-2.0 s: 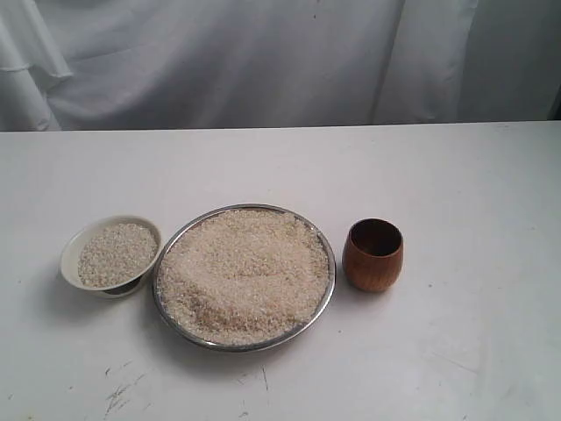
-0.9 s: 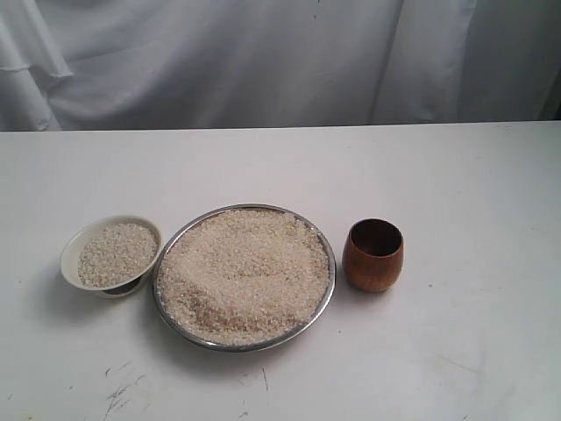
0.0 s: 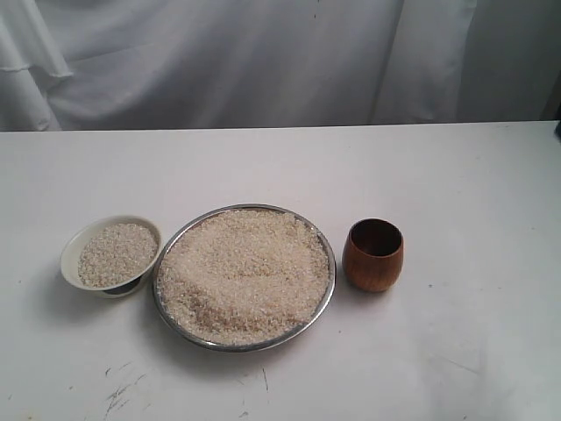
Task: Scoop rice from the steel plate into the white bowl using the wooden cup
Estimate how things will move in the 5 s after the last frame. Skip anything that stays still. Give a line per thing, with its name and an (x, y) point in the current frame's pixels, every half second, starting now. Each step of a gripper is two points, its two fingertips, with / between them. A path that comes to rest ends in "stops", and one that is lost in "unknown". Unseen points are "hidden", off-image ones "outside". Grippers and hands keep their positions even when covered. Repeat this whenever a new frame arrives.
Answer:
robot's right gripper: outside (527, 132)/(527, 132) (491, 130)/(554, 141) (493, 119)/(557, 139) (408, 208)/(464, 182) (388, 239)/(437, 213) (388, 228)/(442, 220) (393, 212)/(451, 212) (373, 246)/(423, 206) (358, 249)/(401, 206) (340, 247)/(376, 204)

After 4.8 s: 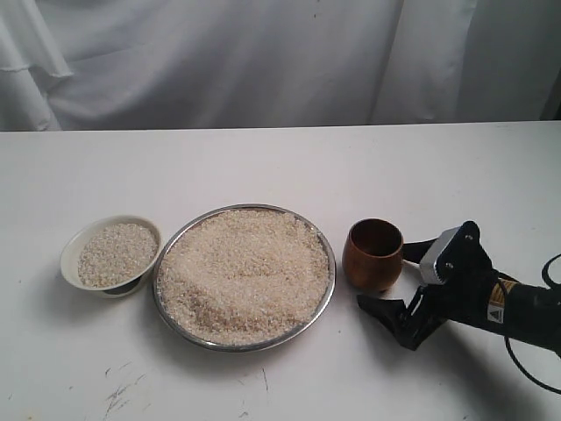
wooden cup: (373, 255) (373, 254) (374, 251) (374, 249) (373, 243) (374, 235) (382, 202) (364, 160) (313, 156) (295, 158) (285, 167)
robot's right gripper: (345, 253)/(381, 208) (334, 241)/(368, 198) (329, 229)/(363, 188) (328, 225)/(362, 186) (323, 213)/(358, 178) (322, 213)/(358, 181) (334, 190)/(366, 172) (328, 125)/(365, 96) (291, 152)/(322, 105) (284, 147)/(302, 89) (276, 160)/(288, 104)

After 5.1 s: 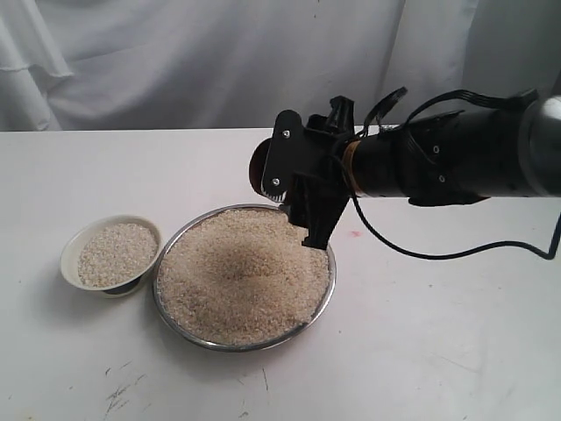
wooden cup: (283, 169) (279, 178) (266, 172) (266, 195) (275, 198) (286, 193) (303, 192) (300, 201) (295, 210) (296, 216) (296, 232)
robot's right gripper: (275, 158)/(287, 102) (276, 158)/(282, 99) (245, 154)/(285, 115) (261, 180)/(274, 122) (288, 184)/(295, 127) (307, 173)/(301, 116) (329, 168)/(315, 117) (327, 165)/(304, 119) (320, 171)/(293, 127) (324, 176)/(297, 132) (326, 189)/(298, 146)

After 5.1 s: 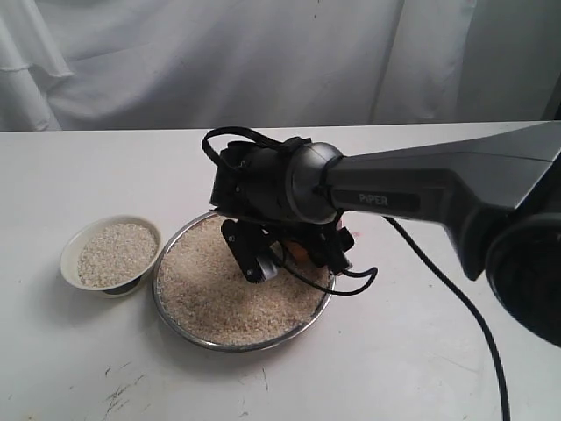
wooden cup: (296, 235) (282, 247) (275, 252) (262, 254) (261, 253) (259, 253) (256, 252) (254, 250) (249, 246) (260, 214) (232, 193)
robot's right gripper: (326, 192)/(298, 150) (310, 203)/(279, 164) (301, 210)/(271, 170) (288, 214)/(258, 173) (283, 219)/(263, 174) (272, 225)/(257, 178) (264, 230)/(253, 184) (262, 230)/(258, 183) (252, 229)/(253, 184) (259, 193)/(268, 151) (252, 192)/(260, 150)

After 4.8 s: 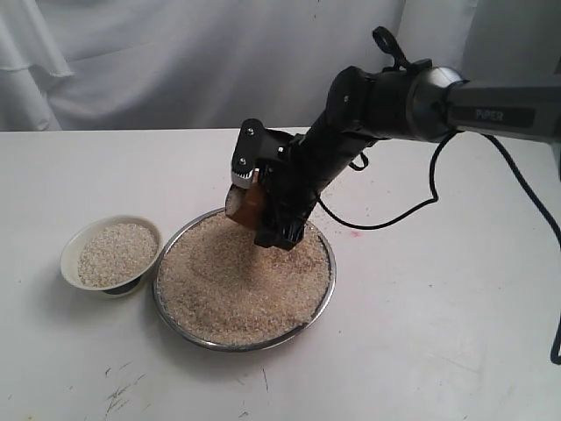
wooden cup: (256, 203) (196, 178) (147, 162) (147, 183) (149, 188) (143, 185) (131, 177) (121, 174) (111, 178) (103, 179) (101, 176)
robot's right gripper: (255, 191)/(263, 149) (229, 159)/(241, 113) (146, 156)/(149, 102) (151, 158)/(142, 104) (160, 151)/(139, 98) (156, 145)/(127, 93) (145, 126)/(108, 75) (153, 121)/(109, 77) (132, 124)/(83, 82) (126, 114)/(70, 78) (119, 110)/(61, 76)

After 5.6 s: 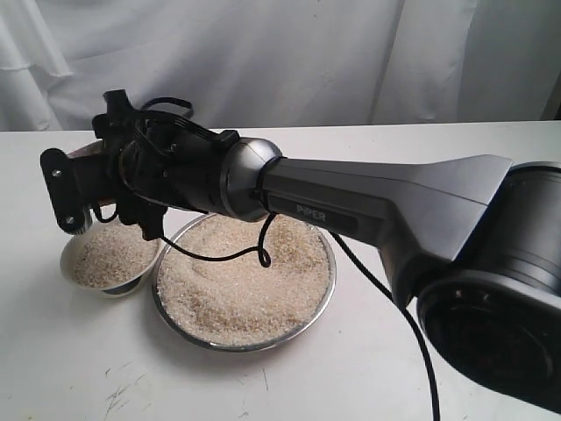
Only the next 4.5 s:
wooden cup: (99, 172) (154, 174) (210, 176) (265, 178) (260, 199) (255, 219) hidden hidden hidden hidden
robot's right gripper: (117, 137)/(98, 78) (237, 112)/(220, 53) (287, 138)/(254, 95) (281, 120)/(239, 84) (265, 123)/(219, 96) (274, 147)/(227, 129) (269, 166)/(222, 149) (266, 184)/(220, 164) (260, 194)/(218, 167) (260, 197)/(223, 164)

